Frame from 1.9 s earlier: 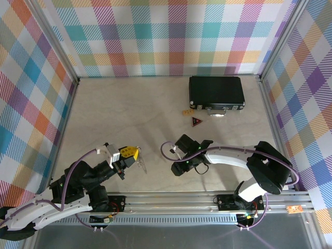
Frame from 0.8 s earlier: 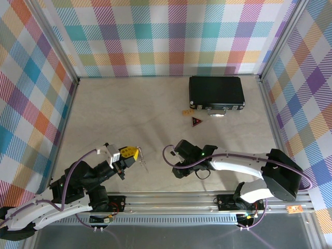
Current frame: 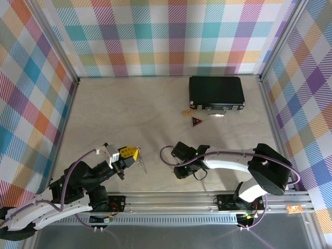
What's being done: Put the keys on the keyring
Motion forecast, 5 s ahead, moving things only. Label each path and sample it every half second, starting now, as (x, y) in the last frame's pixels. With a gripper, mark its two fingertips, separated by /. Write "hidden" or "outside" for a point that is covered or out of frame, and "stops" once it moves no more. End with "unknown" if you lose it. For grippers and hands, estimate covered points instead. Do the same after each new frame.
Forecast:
robot's right gripper: (178, 174)/(183, 172) (178, 172)/(182, 171) (181, 173)/(182, 172) (185, 166)/(185, 166) (180, 152)/(180, 152) (181, 156)/(181, 156) (183, 159)/(183, 159) (182, 155)/(192, 152) (184, 154)/(193, 152) (183, 160)/(189, 159) (184, 161)/(187, 160)

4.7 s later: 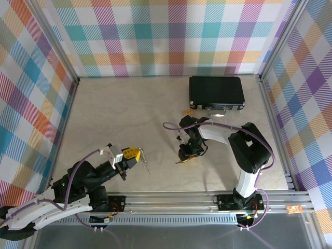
robot's right gripper: (183, 161)/(188, 159) (184, 161)/(186, 160) (184, 160)/(185, 160) (186, 160)/(186, 160) (188, 162)/(188, 162) (189, 165)/(192, 164) (185, 157)/(195, 155) (187, 162)/(196, 160) (187, 163)/(193, 162) stops

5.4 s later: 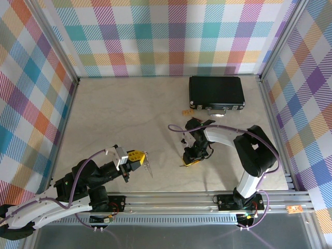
keyring with metal tag: (148, 164) (147, 164) (148, 163) (148, 163) (148, 163) (148, 164) (147, 164) (149, 163) (153, 172) stops
yellow-headed key: (184, 165) (184, 165) (184, 165) (184, 165) (184, 165) (184, 165) (184, 165) (175, 156) (165, 162) (160, 165) (159, 164)
robot's left gripper: (145, 154)/(145, 154) (144, 154)/(145, 154) (144, 154)/(144, 154) (144, 154)/(144, 154) (144, 154)/(144, 154) (144, 154)/(144, 154) (144, 154)/(144, 154) (145, 154)/(145, 154) (151, 163)/(151, 163) stops
robot's right gripper: (187, 164)/(191, 163) (187, 164)/(191, 163) (188, 164)/(189, 164) (188, 164)/(190, 163) (188, 164)/(190, 164) (187, 165)/(189, 164) (188, 165)/(188, 165) (179, 155)/(179, 155) (166, 158)/(166, 158) (161, 160)/(161, 160) (159, 159)/(159, 159)

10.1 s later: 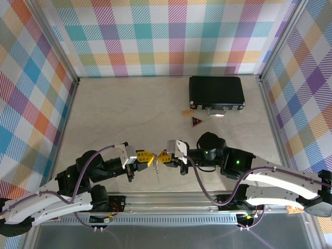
keyring with metal tag: (157, 168) (157, 167) (154, 169) (150, 172) (151, 172) (152, 172) (153, 172) (155, 172) (157, 174) (159, 175) (159, 175)
yellow-headed key: (157, 162) (157, 162) (155, 164) (154, 166) (154, 166) (155, 166) (156, 166) (157, 166) (159, 167) (161, 168) (162, 169)
robot's left gripper: (154, 156)/(154, 156) (153, 156)/(153, 156) (149, 161)/(150, 161) (150, 161)/(150, 161) (151, 161)/(151, 161) (152, 162)/(152, 162) (152, 162)/(152, 162) (151, 157)/(152, 160) (154, 157)/(156, 162) (154, 158)/(156, 165) (158, 163)/(158, 164)
robot's right gripper: (159, 159)/(159, 159) (162, 162)/(163, 157) (162, 162)/(162, 156) (157, 164)/(157, 158) (155, 164)/(155, 159) (154, 164)/(154, 160) (154, 162)/(154, 162) (157, 158)/(157, 158) (160, 164)/(160, 164) stops

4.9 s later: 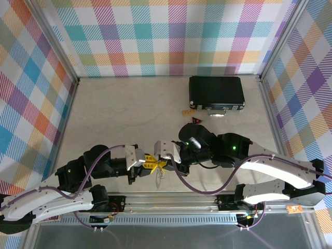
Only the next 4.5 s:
robot's right gripper: (160, 165)/(160, 165) (160, 164)/(160, 164) (159, 166)/(159, 159) (160, 165)/(161, 155) (157, 165)/(157, 161) (157, 164)/(157, 164) (160, 165)/(160, 165) (160, 168)/(160, 163) (159, 168)/(160, 155) (159, 163)/(160, 152)

